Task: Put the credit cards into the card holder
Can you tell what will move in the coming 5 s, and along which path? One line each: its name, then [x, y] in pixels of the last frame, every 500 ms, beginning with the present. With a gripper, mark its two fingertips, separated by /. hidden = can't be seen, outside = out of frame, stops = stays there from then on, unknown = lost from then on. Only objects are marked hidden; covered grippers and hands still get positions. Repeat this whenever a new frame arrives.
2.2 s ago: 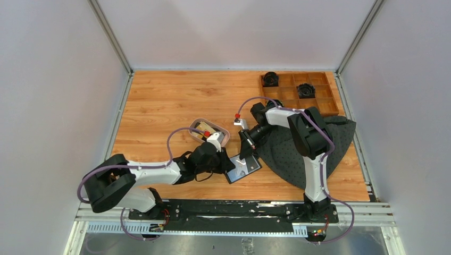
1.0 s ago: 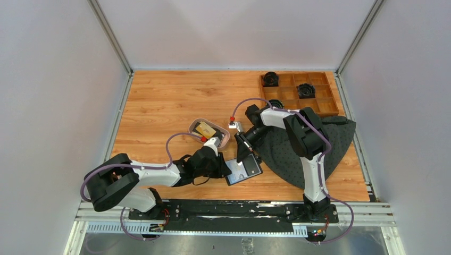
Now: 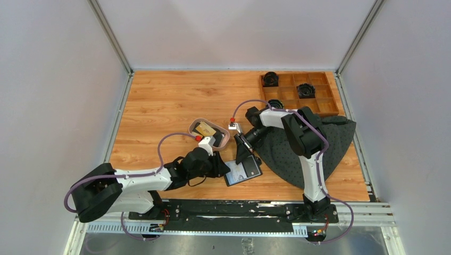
robot's right gripper: [236, 163]/[237, 163] [239, 162]/[240, 160] [241, 158]/[243, 154] [250, 164]/[250, 164] [246, 167]/[246, 167] [244, 166]/[244, 166] [243, 167]/[243, 167] [243, 163]/[242, 162] [240, 166]/[240, 166] stops

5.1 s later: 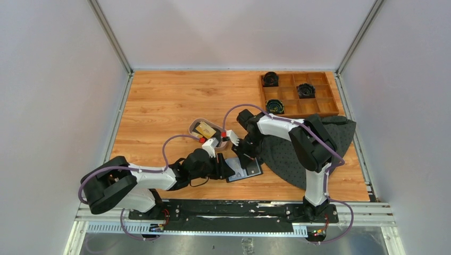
robot's left gripper: [229, 171]/[235, 172] [229, 170]/[235, 170] [232, 169]/[237, 169] [236, 168]/[240, 168] [241, 166]/[246, 166] [248, 164]/[254, 164] [234, 136]/[246, 141] [202, 122]/[221, 132] [199, 125]/[214, 139] [198, 124]/[214, 137] [194, 118]/[212, 130]
robot's right gripper: [242, 168]/[242, 168] [242, 168]/[242, 168] [242, 168]/[242, 168] [245, 160]/[245, 159] [251, 147]/[252, 145] [259, 136]/[260, 134] [267, 137]/[271, 118] [259, 146]/[259, 129] stops

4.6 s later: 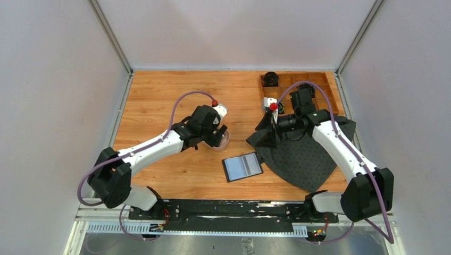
robot's right gripper: [255, 145]/[255, 130] [257, 147]/[257, 131] [258, 147]/[258, 132] [258, 150]/[258, 136] [258, 150]/[258, 137] [258, 150]/[259, 138] [258, 150]/[259, 138] [258, 150]/[258, 138] [255, 151]/[255, 140] [235, 137]/[237, 134] [220, 118]/[224, 120]

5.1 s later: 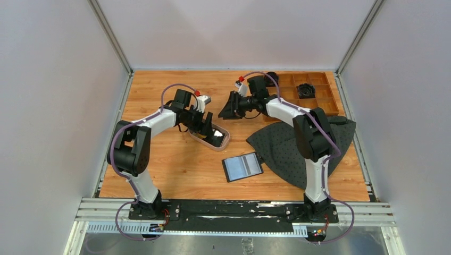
yellow credit card: [204, 132] [204, 132] [204, 132] [205, 132] [206, 131] [211, 130] [232, 140] [241, 145] stops
robot's left gripper: [202, 129]/[213, 134] [202, 129]/[213, 134] [202, 129]/[213, 134] [200, 129]/[213, 134] [196, 123]/[210, 129] [191, 116]/[206, 124] [202, 129]/[211, 136] [216, 151]/[222, 161] [217, 151]/[224, 160] [223, 147]/[227, 151] [230, 141]/[232, 143]
robot's right gripper: [219, 116]/[222, 118] [210, 122]/[215, 125] [205, 128]/[209, 130] [205, 130]/[205, 130] [206, 129]/[206, 129] [214, 127]/[214, 127] [241, 141]/[241, 141] [246, 145]/[246, 145] [245, 145]/[245, 145] [243, 141]/[243, 141] [243, 141]/[243, 141]

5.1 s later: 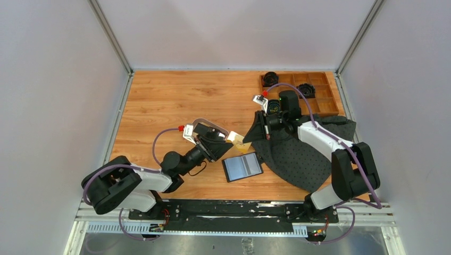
yellow credit card: [240, 142] [236, 146] [234, 164] [236, 164] [238, 163] [238, 164] [238, 166] [239, 166] [241, 167] [243, 167] [245, 167]
robot's left gripper: [231, 141]/[232, 143] [230, 144]/[230, 144] [230, 161]/[230, 161] [232, 161]/[232, 161] [234, 160]/[234, 160] [235, 160]/[235, 160] [235, 163]/[235, 163] [235, 163]/[235, 163] [236, 163]/[236, 163] [240, 163]/[240, 163] [240, 164]/[240, 164]
robot's right gripper: [243, 141]/[243, 141] [245, 143]/[244, 137] [253, 145]/[254, 137] [254, 147]/[255, 140] [254, 148]/[256, 141] [254, 148]/[256, 141] [254, 148]/[256, 141] [254, 148]/[256, 141] [255, 151]/[256, 147] [255, 155]/[256, 151] [251, 159]/[251, 157]

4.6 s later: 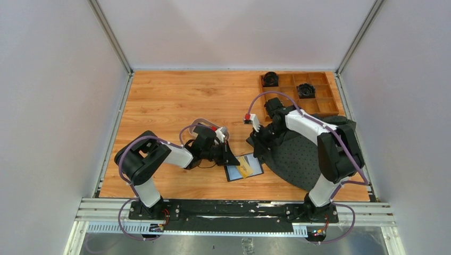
robot's right gripper: [254, 156]/[255, 153] [250, 158]/[251, 157] [251, 159]/[251, 158] [249, 159]/[249, 158] [243, 157]/[243, 157] [245, 158]/[245, 158] [245, 158]/[245, 158] [244, 157]/[245, 157] [244, 154]/[244, 153] [244, 151]/[245, 151] [246, 151]/[246, 151]

